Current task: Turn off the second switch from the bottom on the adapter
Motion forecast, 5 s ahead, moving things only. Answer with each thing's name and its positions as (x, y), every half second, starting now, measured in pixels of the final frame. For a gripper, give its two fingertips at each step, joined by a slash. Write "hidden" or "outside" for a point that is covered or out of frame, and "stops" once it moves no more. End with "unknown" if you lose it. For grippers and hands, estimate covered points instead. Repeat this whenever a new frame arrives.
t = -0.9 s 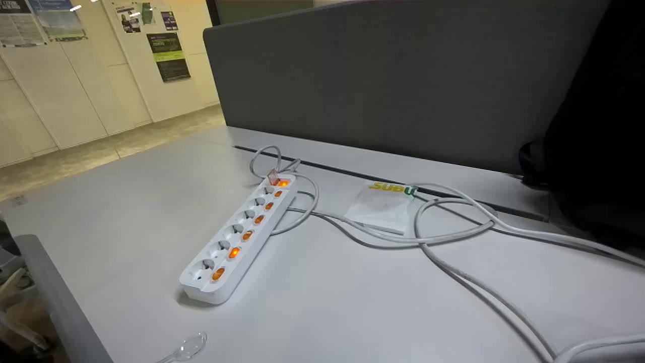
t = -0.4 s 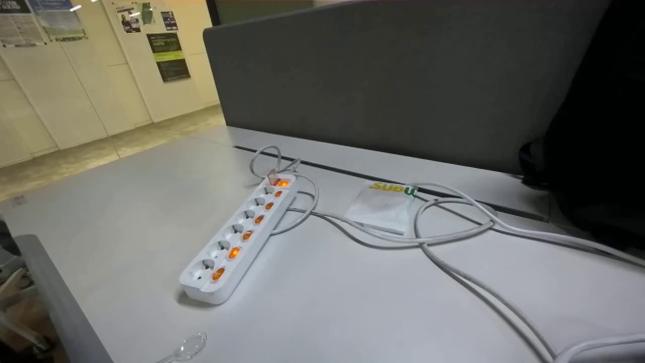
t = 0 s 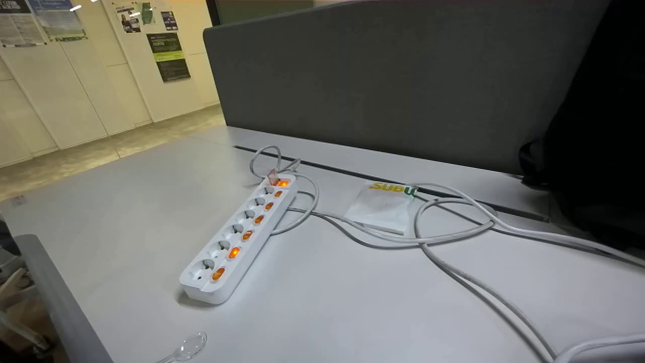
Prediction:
black robot gripper: outside outside outside (188, 177)/(193, 173) (195, 202)/(200, 198) (198, 211)/(203, 206) (207, 231)/(213, 226) (216, 239)/(221, 235) (225, 248)/(229, 243) (231, 252)/(235, 248) (230, 250)/(235, 246)

